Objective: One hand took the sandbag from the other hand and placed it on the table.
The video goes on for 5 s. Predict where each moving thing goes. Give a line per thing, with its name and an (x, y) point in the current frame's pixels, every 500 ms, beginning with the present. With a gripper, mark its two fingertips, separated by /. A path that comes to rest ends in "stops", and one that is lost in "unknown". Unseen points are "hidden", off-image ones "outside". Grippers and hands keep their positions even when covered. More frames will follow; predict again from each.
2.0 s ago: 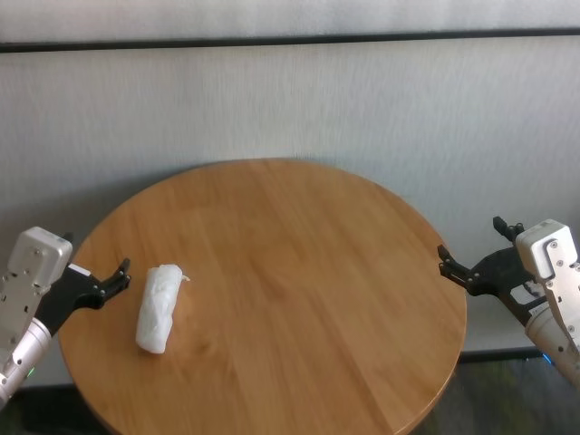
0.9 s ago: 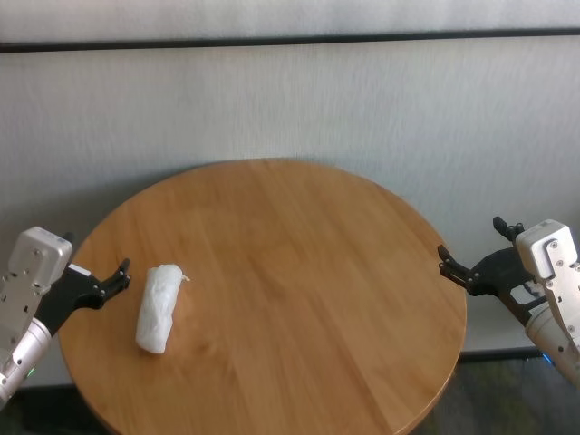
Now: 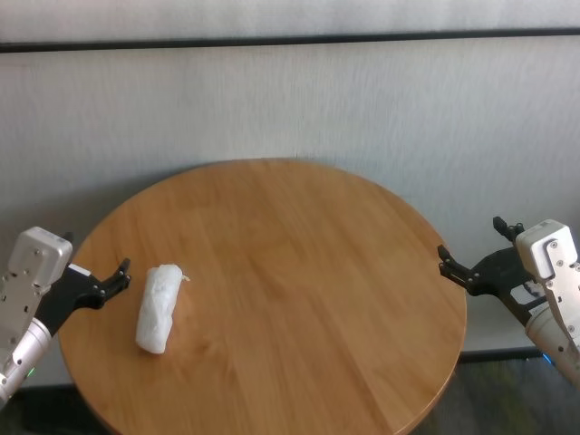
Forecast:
robot's left gripper: (72, 225)/(125, 251) (77, 227)/(129, 253) (94, 253)/(145, 274) (114, 281)/(165, 299) (120, 286)/(171, 303) (120, 292)/(171, 308) (123, 295)/(173, 310) (126, 296)/(176, 310) (125, 298)/(175, 311) (123, 302)/(172, 314) (123, 303)/(173, 315)

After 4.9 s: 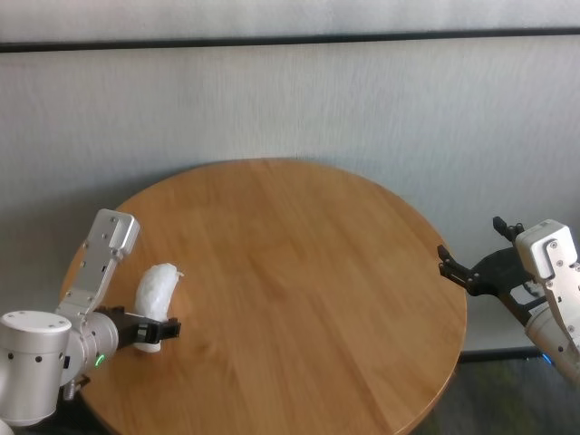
white sandbag: (155, 306) (155, 306) (153, 306) (154, 306) (155, 305) (157, 305) (158, 305) (188, 264) (243, 235) (274, 219) (305, 216)
robot's left gripper: (123, 302)/(173, 315) (125, 302)/(172, 314) (131, 303)/(167, 312) (135, 304)/(163, 311) (137, 305)/(161, 311) (138, 305)/(159, 310) (142, 302)/(163, 307) (173, 265)/(194, 273) (232, 230)/(251, 243) (263, 220)/(281, 233) (287, 223)/(304, 236)

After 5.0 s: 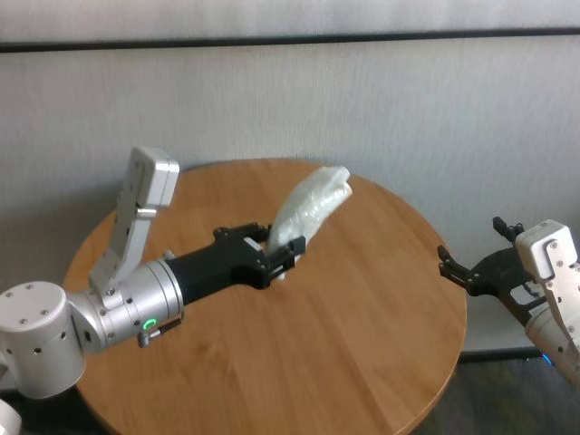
white sandbag: (305, 216) (323, 239) stops
robot's left gripper: (287, 223)/(304, 236) (301, 240)/(318, 253) stops
robot's right gripper: (438, 251)/(488, 225) (438, 251)/(488, 225) (438, 251)/(488, 225) (426, 249)/(476, 221) (400, 253)/(450, 222) (405, 262)/(449, 238) (396, 246)/(424, 240) (362, 237)/(381, 239) (342, 231)/(358, 236) (328, 229)/(344, 236) (318, 225)/(335, 233)

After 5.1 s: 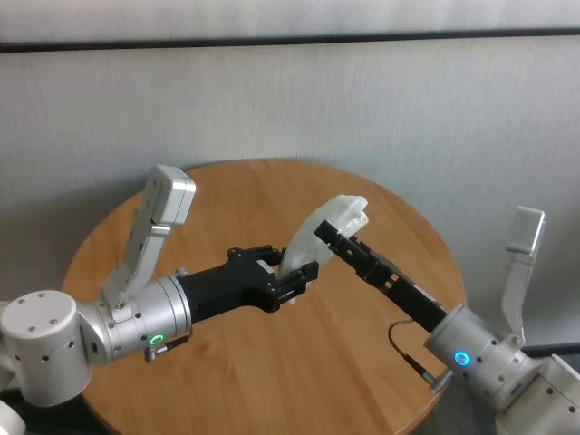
white sandbag: (321, 242) (321, 242) (321, 242) (321, 242) (321, 242) (320, 241) (319, 242) (317, 244) (318, 245) (344, 240) (382, 245)
robot's left gripper: (302, 242)/(318, 256) (302, 242)/(318, 256) (302, 242)/(318, 256) (302, 242)/(318, 256) (302, 242)/(318, 256) (302, 242)/(318, 256) (301, 241)/(319, 257) (297, 237)/(325, 261) (291, 234)/(327, 265) (249, 216)/(292, 241) (175, 202)/(225, 217)
robot's right gripper: (316, 224)/(333, 233) (309, 219)/(327, 229) (308, 217)/(325, 227) (310, 218)/(323, 225) (312, 217)/(322, 222) (312, 215)/(323, 221) (307, 220)/(319, 225) (302, 224)/(316, 228) (309, 221)/(325, 225) (335, 218)/(353, 222) (366, 229)/(387, 229)

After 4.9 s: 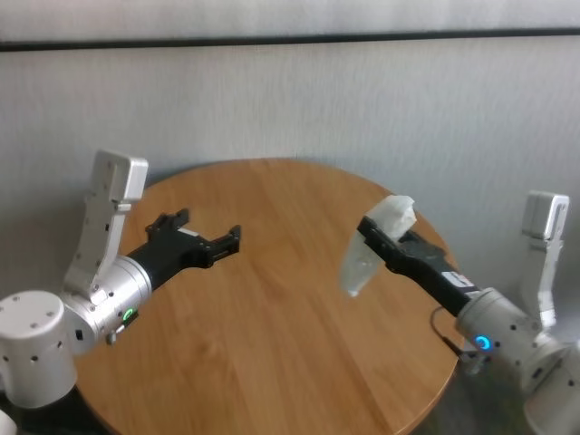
white sandbag: (376, 244) (407, 251) (429, 258) (429, 268) (419, 277) (420, 268) (416, 266) (390, 251) (355, 265) (335, 274) (335, 273)
robot's left gripper: (188, 204)/(237, 220) (146, 200)/(199, 212) (137, 198)/(191, 210) stops
robot's right gripper: (360, 226)/(380, 227) (389, 237)/(411, 236) (410, 241)/(432, 238) (405, 255)/(428, 251) (398, 261)/(421, 257) (396, 256)/(418, 251) (393, 254)/(417, 248) (389, 255)/(422, 247) (387, 256)/(426, 247) (385, 253)/(423, 244) (350, 236)/(387, 224)

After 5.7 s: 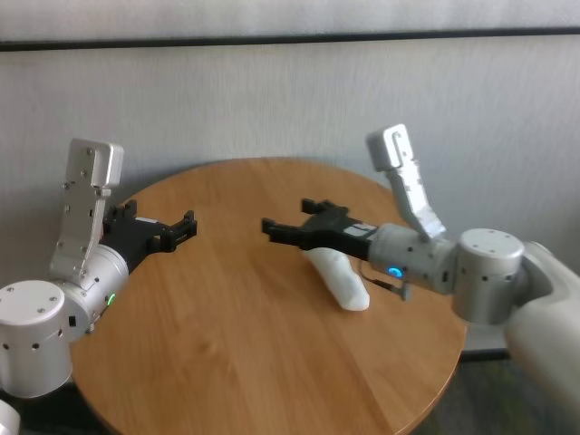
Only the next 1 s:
robot's right gripper: (263, 226)/(299, 209) (243, 231)/(280, 213) (243, 232)/(279, 214)

